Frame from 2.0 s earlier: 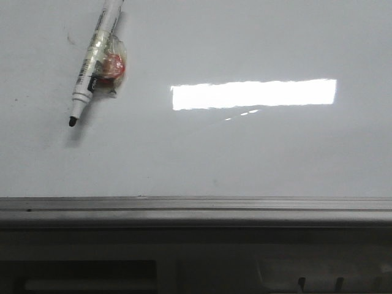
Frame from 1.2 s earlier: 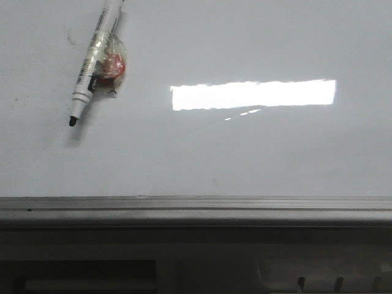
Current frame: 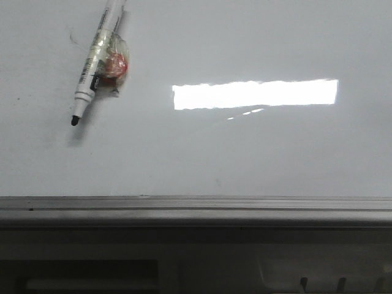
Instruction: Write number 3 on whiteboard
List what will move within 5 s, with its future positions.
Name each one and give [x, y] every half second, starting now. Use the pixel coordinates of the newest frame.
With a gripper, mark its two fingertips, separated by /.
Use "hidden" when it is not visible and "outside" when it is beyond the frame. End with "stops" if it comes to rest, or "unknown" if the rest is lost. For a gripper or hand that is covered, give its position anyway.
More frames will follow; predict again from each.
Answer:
white marker with taped red magnet: [96, 59] [96, 59] [96, 57] [83, 36] [64, 6] [52, 5] [36, 5] hidden hidden [198, 73] [215, 69]
left gripper: outside [40, 48]/[3, 63] [77, 73]/[53, 76] [97, 53]/[80, 50] [94, 2]/[76, 0] [93, 1]/[75, 0] outside outside outside outside outside
right gripper: outside outside outside outside outside outside outside outside outside [197, 66]/[209, 71] [216, 60]/[228, 65]

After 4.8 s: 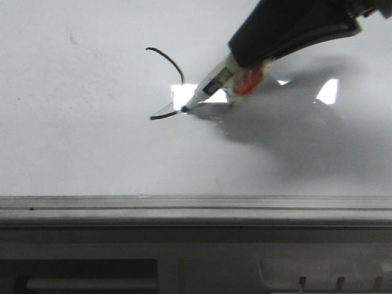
white marker with taped red magnet: [233, 65] [189, 74] [162, 80] hidden hidden hidden [51, 9] [61, 44] [66, 49] [69, 47] [69, 47]
left gripper: outside outside outside outside outside outside [46, 31]/[31, 44] [74, 77]/[56, 85] [44, 47]/[31, 53] [9, 7]/[0, 12] outside
right gripper: [235, 56]/[246, 62] [188, 66]/[202, 70] [160, 72]/[175, 75] outside outside outside outside outside outside outside outside

